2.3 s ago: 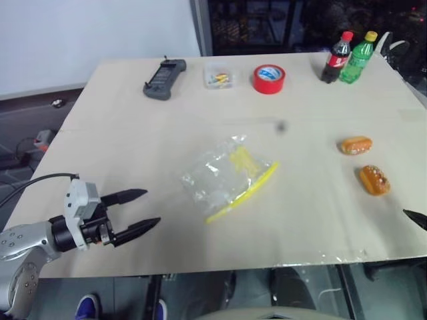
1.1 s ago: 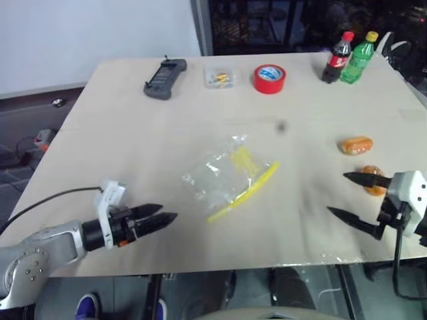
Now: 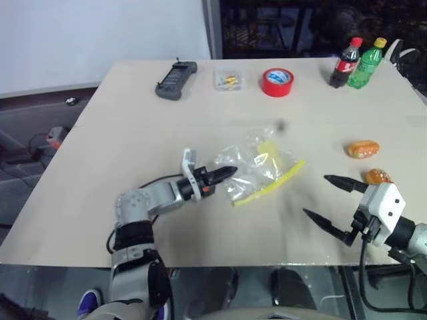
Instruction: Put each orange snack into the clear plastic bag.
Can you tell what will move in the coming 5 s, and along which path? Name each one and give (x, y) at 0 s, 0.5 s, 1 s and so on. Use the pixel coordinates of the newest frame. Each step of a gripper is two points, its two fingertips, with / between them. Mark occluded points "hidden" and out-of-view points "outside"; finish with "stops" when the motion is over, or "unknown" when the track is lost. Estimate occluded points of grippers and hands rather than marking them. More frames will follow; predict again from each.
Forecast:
clear plastic bag with yellow zipper: (257, 166) (257, 150) (255, 130) (251, 120) (241, 116) (234, 114) (231, 117) (227, 120) (226, 112) (226, 117) (225, 130)
orange bun with sesame topping: (380, 182) (376, 180) (370, 178) (366, 174) (367, 172) (362, 170) (358, 168) stops
orange oblong bun: (363, 149) (358, 146) (353, 144) (347, 141) (347, 139) (343, 136) (338, 135) (338, 135) stops
left gripper: (236, 168)/(238, 169) (240, 150)/(241, 152) (239, 130)/(240, 132) (223, 128)/(225, 131) (231, 124)/(242, 143) (236, 123)/(245, 147) (234, 117)/(244, 140) (237, 115)/(245, 134) (232, 114)/(235, 120) (215, 116)/(217, 119) (210, 131)/(212, 133)
right gripper: (303, 209)/(324, 176) (292, 175)/(307, 154) (283, 140)/(289, 133) (282, 111)/(285, 108) (268, 102)/(271, 99) (259, 105)/(262, 102) (254, 107)/(256, 104) (250, 107)/(252, 105) (252, 107)/(254, 105) (255, 119)/(257, 116) (253, 131)/(255, 128)

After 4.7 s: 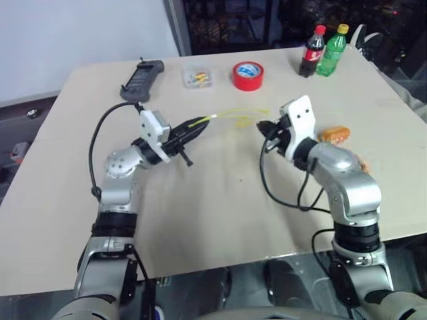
clear plastic bag with yellow zipper: (227, 120) (223, 136) (225, 143) (222, 147) (217, 138) (222, 138) (228, 143) (229, 148) (230, 159) (232, 149) (232, 151)
orange bun with sesame topping: (355, 167) (355, 167) (355, 167) (353, 167) (357, 168) (358, 169) (342, 165) (271, 149) (245, 150) (249, 151) (249, 153)
left gripper: (207, 117)/(209, 120) (211, 139)/(213, 142) (209, 143)/(211, 146) (209, 152)/(211, 155) (208, 147)/(209, 150) (213, 145)/(214, 148) (218, 149)/(219, 152) (220, 158)/(222, 161) (222, 179)/(223, 183) (218, 154)/(220, 157) (222, 153)/(224, 156)
right gripper: (256, 125)/(258, 122) (250, 135)/(252, 132) (251, 143)/(253, 140) (241, 155)/(246, 144) (260, 149)/(277, 125) (311, 158)/(330, 140) (336, 172)/(348, 163) (268, 158)/(278, 148) (247, 162)/(256, 149) (252, 161)/(270, 142) (322, 147)/(342, 131)

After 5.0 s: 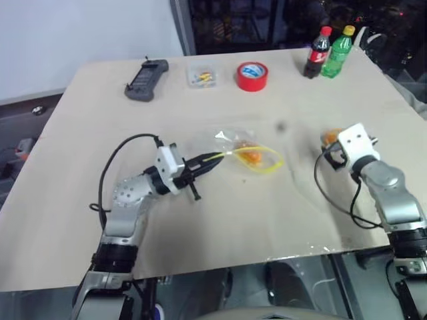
clear plastic bag with yellow zipper: (232, 151) (234, 150) (232, 150) (229, 149) (230, 152) (225, 150) (222, 150) (221, 150) (220, 152) (220, 156) (216, 164)
orange bun with sesame topping: (249, 153) (249, 154) (248, 155) (245, 154) (245, 153) (235, 149) (230, 151) (229, 152) (228, 153) (227, 155) (227, 157)
orange oblong bun: (338, 138) (338, 137) (318, 138) (269, 153) (253, 150) (241, 155) (248, 167) (251, 168) (247, 164) (239, 158) (224, 158)
left gripper: (222, 153)/(224, 156) (222, 156)/(223, 159) (217, 151)/(219, 154) (219, 150)/(221, 153) (220, 157)/(222, 160) (218, 157)/(220, 160) (211, 149)/(213, 153) (209, 148)/(211, 151) (211, 154)/(213, 157) (213, 169)/(215, 172) (215, 185)/(216, 188)
right gripper: (322, 147)/(342, 131) (325, 145)/(339, 134) (314, 144)/(322, 135) (266, 158)/(276, 149) (252, 155)/(261, 146) (236, 164)/(244, 144) (250, 168)/(260, 145) (252, 180)/(260, 164) (251, 174)/(256, 167) (246, 167)/(250, 161) (239, 166)/(241, 161)

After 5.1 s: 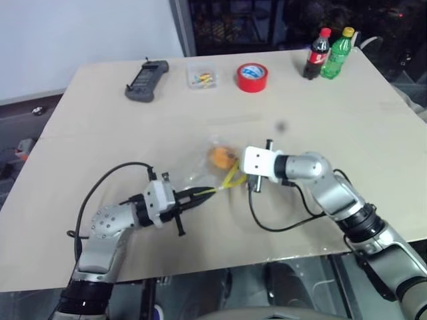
clear plastic bag with yellow zipper: (215, 165) (211, 161) (213, 155) (211, 157) (240, 145) (261, 139) (254, 153) (251, 154) (246, 157) stops
orange bun with sesame topping: (228, 157) (228, 157) (225, 153) (225, 156) (257, 140) (280, 132) (273, 149) (270, 151) (264, 154) stops
orange oblong bun: (221, 158) (215, 159) (210, 158) (208, 159) (242, 144) (268, 136) (261, 152) (258, 154) (252, 156) stops
left gripper: (215, 188)/(216, 191) (208, 169)/(210, 172) (198, 157)/(200, 160) (198, 163)/(200, 167) (220, 152)/(222, 156) (237, 148)/(239, 151) (232, 166)/(233, 169) (230, 165)/(232, 169) (226, 160)/(228, 163) stops
right gripper: (238, 165)/(240, 161) (234, 167)/(242, 145) (254, 159)/(258, 144) (247, 151)/(248, 148) (279, 141)/(281, 138) (305, 140)/(306, 136) (301, 163)/(302, 159) (296, 165)/(298, 157) (273, 171)/(280, 152) (232, 167)/(234, 153) (231, 164)/(232, 157)

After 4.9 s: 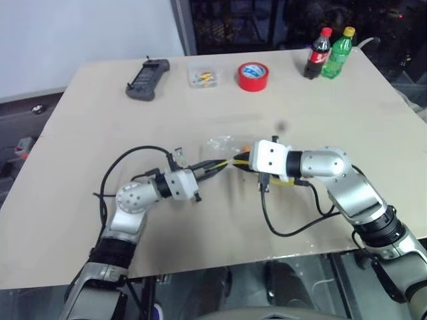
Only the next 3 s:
clear plastic bag with yellow zipper: (246, 158) (245, 157) (244, 157) (239, 151) (242, 140) (261, 110) (261, 147)
orange bun with sesame topping: (264, 156) (263, 156) (262, 156) (258, 153) (256, 141) (275, 111) (277, 137)
orange oblong bun: (252, 157) (252, 157) (252, 157) (248, 153) (247, 143) (265, 114) (266, 139)
left gripper: (226, 160)/(228, 163) (225, 159)/(228, 163) (225, 160)/(228, 163) (220, 147)/(222, 150) (216, 131)/(219, 134) (233, 101)/(235, 105) (221, 150)/(230, 167)
right gripper: (232, 165)/(233, 157) (229, 163)/(230, 156) (228, 162)/(228, 158) (254, 160)/(255, 157) (285, 146)/(287, 142) (310, 90)/(313, 86) (318, 155)/(333, 140)

